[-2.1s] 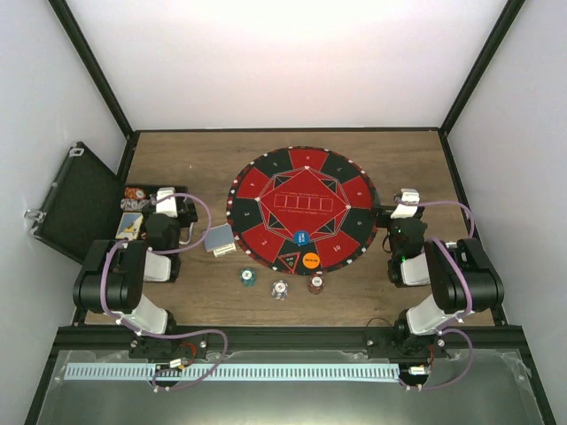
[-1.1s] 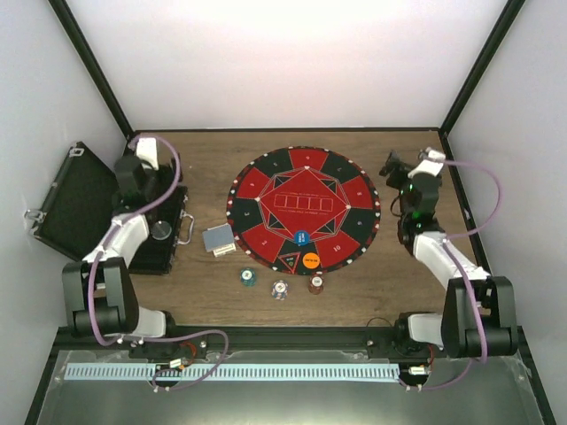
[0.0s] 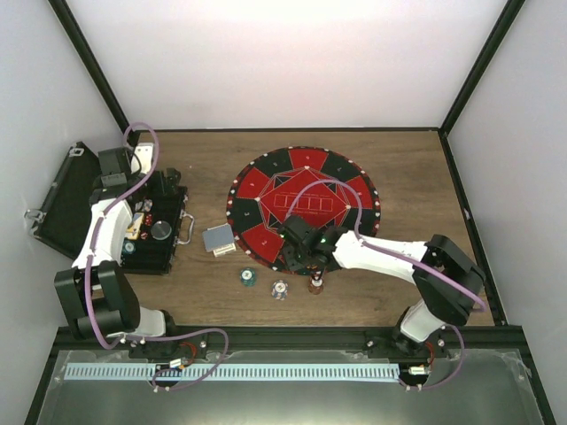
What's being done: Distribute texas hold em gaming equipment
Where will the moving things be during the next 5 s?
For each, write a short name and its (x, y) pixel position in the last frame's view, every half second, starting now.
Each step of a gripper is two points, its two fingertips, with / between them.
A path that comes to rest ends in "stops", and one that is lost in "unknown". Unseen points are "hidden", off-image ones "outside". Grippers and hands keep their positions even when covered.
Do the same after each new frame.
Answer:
blue small blind button: hidden (301, 237) hidden (301, 237) (301, 237) hidden hidden hidden hidden hidden (305, 166)
robot's left gripper: (149, 174)/(180, 174) (151, 173)/(181, 174) (153, 171)/(182, 173) (156, 173)/(185, 176) (158, 169)/(186, 173) (161, 169)/(188, 173) (161, 169)/(189, 174) (161, 170)/(189, 175) stops
robot's right gripper: (285, 259)/(300, 253) (287, 269)/(298, 265) (282, 257)/(287, 255) (257, 224)/(262, 222) (258, 222)/(275, 215) (296, 248)/(314, 241) (298, 238)/(309, 234) (302, 191)/(310, 189) (300, 173)/(312, 171) (295, 228)/(311, 220) (296, 255)/(309, 247)

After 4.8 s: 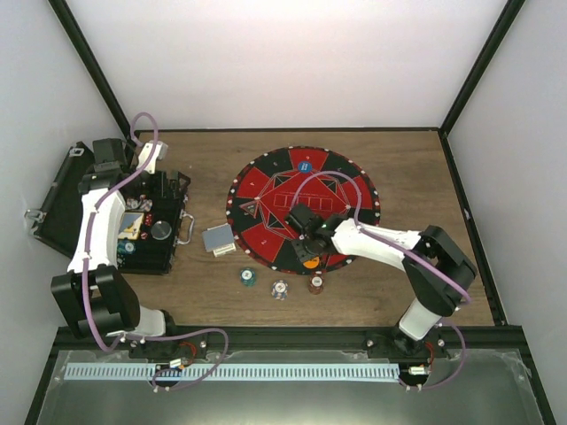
robot's left gripper: (162, 175)/(189, 180) (160, 172)/(188, 178) (159, 171)/(187, 176) (158, 170)/(186, 176) stops
robot's right gripper: (298, 251)/(313, 243) (298, 260)/(310, 253) (302, 261)/(311, 255) (319, 247)/(328, 244) (334, 238)/(345, 235) (256, 240)/(277, 229) (234, 277)/(250, 262) (238, 279)/(252, 265) stops

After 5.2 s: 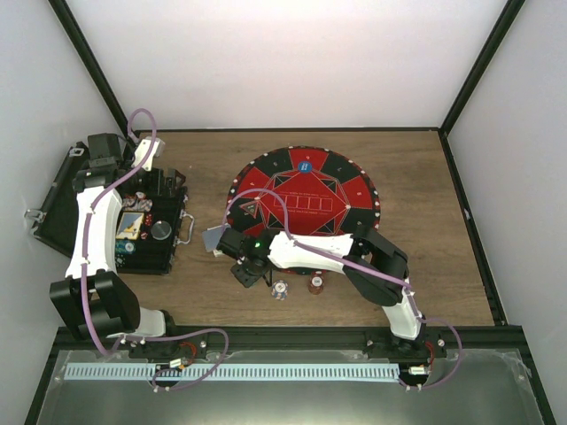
robot's right gripper: (243, 277)/(252, 268) (241, 265)/(251, 256) (267, 212)/(278, 207) (263, 216)/(273, 210) (256, 212)/(266, 206) (255, 209)/(275, 198) (237, 276)/(258, 254) (240, 284)/(257, 264) (243, 283)/(253, 271) stops

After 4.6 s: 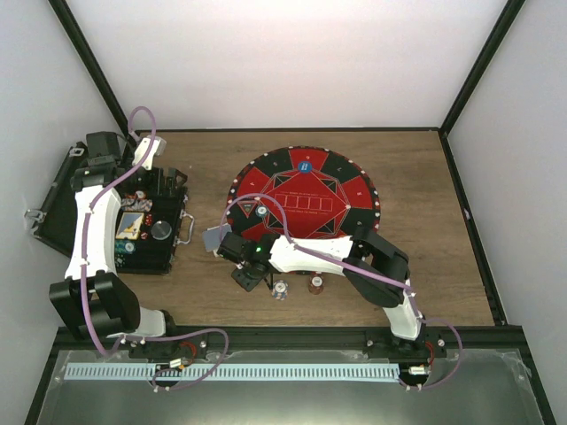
robot's right gripper: (242, 280)/(251, 271) (242, 280)/(252, 269) (241, 280)/(250, 270) (240, 281)/(251, 269) (240, 280)/(249, 270) (240, 278)/(249, 269) (251, 238)/(261, 230) (304, 167)/(315, 164) (312, 174)/(322, 171) (305, 172)/(325, 167) (242, 260)/(263, 241)

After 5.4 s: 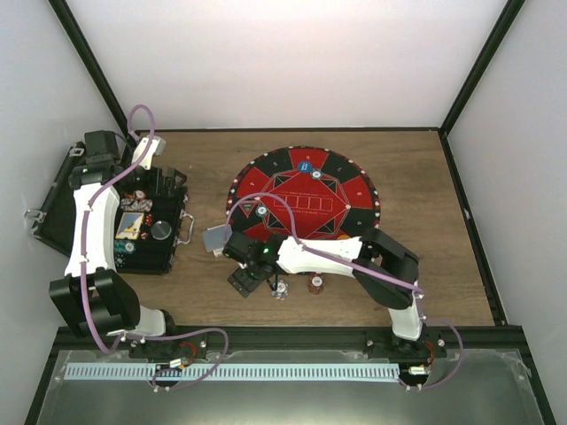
robot's right gripper: (238, 285)/(257, 265) (241, 283)/(254, 270) (243, 281)/(252, 271) (243, 278)/(253, 268) (292, 244)/(303, 238) (321, 239)/(333, 236) (320, 239)/(340, 235) (311, 226)/(334, 220) (264, 282)/(286, 266) (267, 295)/(286, 280) (271, 293)/(285, 282)

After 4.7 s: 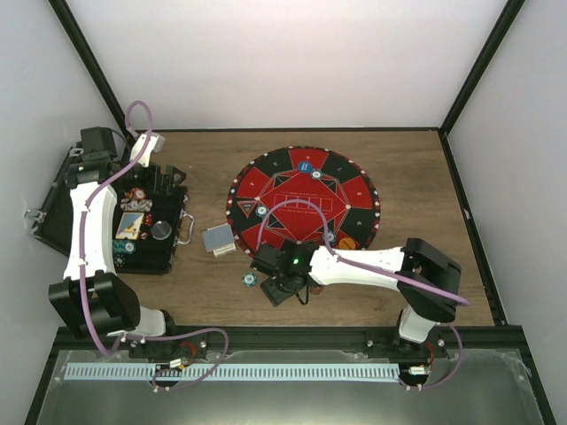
robot's right gripper: (270, 295)/(286, 282) (272, 292)/(284, 283) (271, 292)/(285, 281) (272, 293)/(286, 282) (273, 292)/(284, 283) (269, 284)/(281, 276) (269, 218)/(281, 212) (262, 196)/(272, 191) (261, 195)/(271, 190) (256, 191)/(272, 183) (254, 214)/(277, 199)

